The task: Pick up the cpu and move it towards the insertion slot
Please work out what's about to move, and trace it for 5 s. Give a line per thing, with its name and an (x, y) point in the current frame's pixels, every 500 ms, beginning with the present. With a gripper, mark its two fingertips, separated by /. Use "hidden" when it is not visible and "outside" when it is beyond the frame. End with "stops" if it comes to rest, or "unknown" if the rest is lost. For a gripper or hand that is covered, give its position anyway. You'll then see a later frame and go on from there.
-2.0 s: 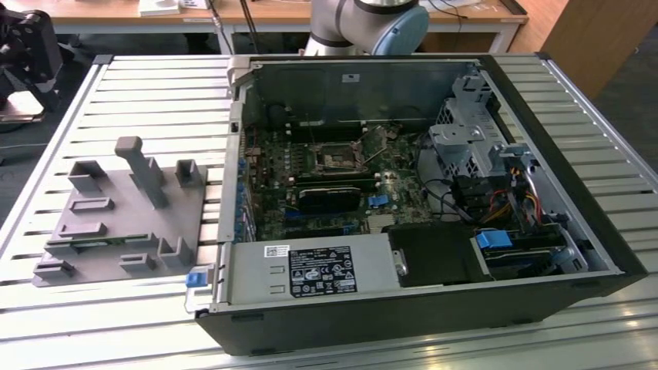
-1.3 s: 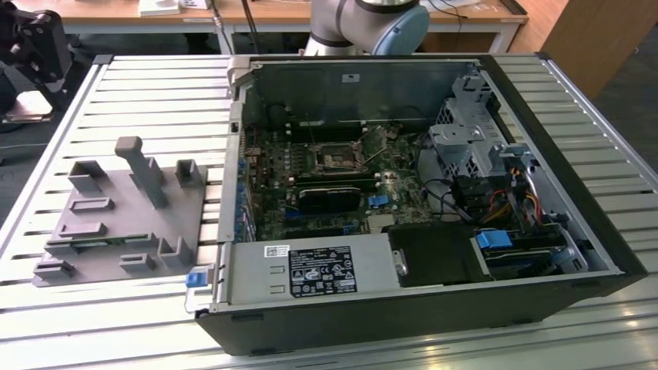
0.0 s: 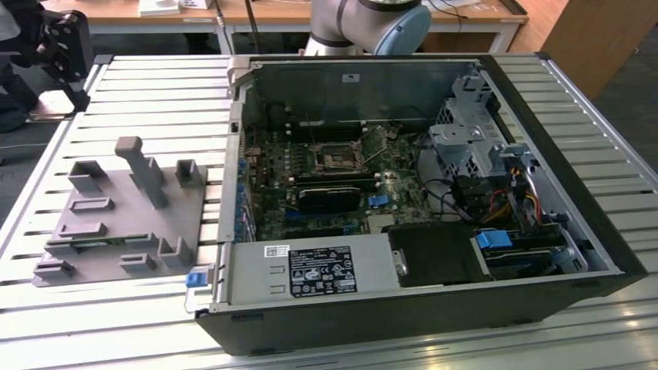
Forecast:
square silver CPU chip: (52, 106) (60, 106) (66, 105) (72, 105) (79, 105) (86, 105) (93, 104) (99, 104) (105, 104) (111, 104) (117, 103)
gripper: (78, 105)/(34, 106) (85, 105)/(40, 106) (91, 104)/(47, 106) (98, 104)/(54, 106) (104, 104)/(60, 105) (111, 104)/(67, 105) (117, 104)/(74, 105) (124, 103)/(81, 105) (130, 103)/(87, 105) (136, 103)/(93, 104) (143, 103)/(100, 104)

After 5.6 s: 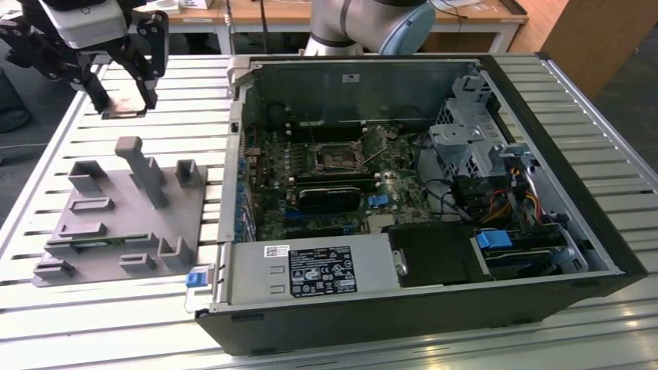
square silver CPU chip: (123, 103) (130, 103) (136, 103) (142, 103) (150, 102) (157, 102) (164, 101) (170, 101) (175, 100) (179, 100) (183, 100)
gripper: (149, 103)/(107, 104) (155, 102)/(113, 104) (161, 102)/(119, 104) (167, 102)/(126, 104) (174, 102)/(133, 103) (181, 101)/(140, 103) (188, 101)/(147, 103) (195, 101)/(155, 102) (201, 100)/(160, 102) (204, 100)/(164, 101) (207, 100)/(166, 101)

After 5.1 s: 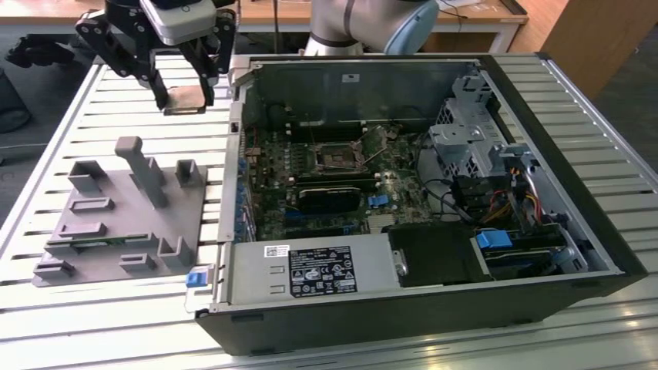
square silver CPU chip: (184, 100) (188, 99) (192, 99) (196, 99) (199, 99) (208, 98) (217, 98) (224, 97) (231, 96) (237, 95) (243, 93)
gripper: (207, 100)/(167, 101) (210, 99)/(170, 101) (214, 99)/(173, 101) (218, 99)/(177, 100) (222, 99)/(182, 100) (230, 99)/(191, 100) (239, 98)/(199, 100) (246, 98)/(207, 99) (253, 97)/(214, 99) (258, 96)/(220, 97) (264, 94)/(225, 95)

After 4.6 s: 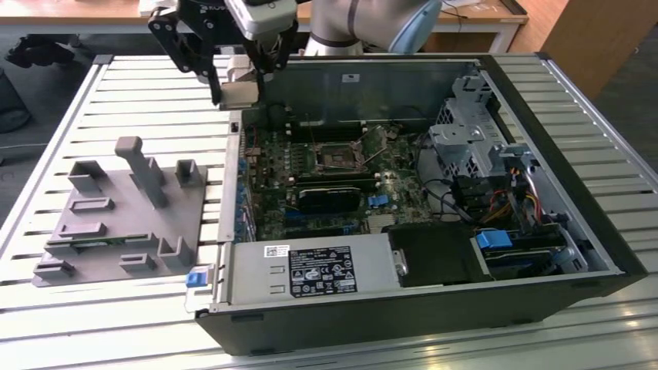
square silver CPU chip: (239, 95) (244, 93) (250, 91) (256, 90) (261, 89) (267, 87) (274, 85) (283, 83) (295, 79) (304, 74) (312, 70)
gripper: (259, 96)/(221, 97) (265, 94)/(227, 95) (270, 92)/(232, 93) (275, 91)/(238, 92) (281, 90)/(244, 91) (287, 89)/(250, 90) (293, 87)/(257, 88) (301, 84)/(265, 85) (314, 81)/(278, 82) (322, 76)/(287, 77) (329, 71)/(295, 72)

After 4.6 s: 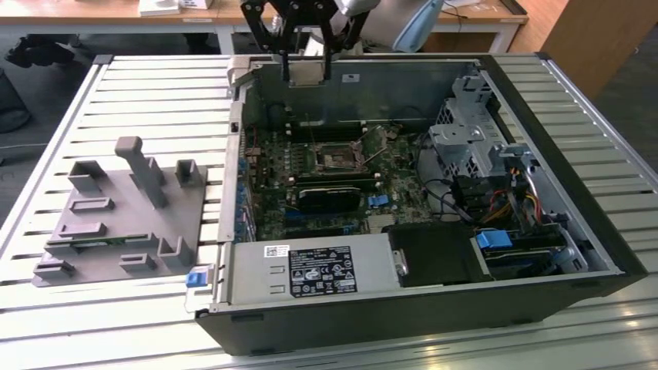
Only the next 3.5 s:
square silver CPU chip: (305, 73) (314, 69) (322, 66) (331, 64) (340, 62) (348, 60) (353, 59) (356, 59)
gripper: (323, 75)/(289, 76) (330, 71)/(297, 71) (338, 67)/(305, 68) (347, 66)/(314, 66) (356, 64)/(324, 65) (362, 62)/(330, 63) (369, 61)/(337, 61) (371, 60)/(340, 61)

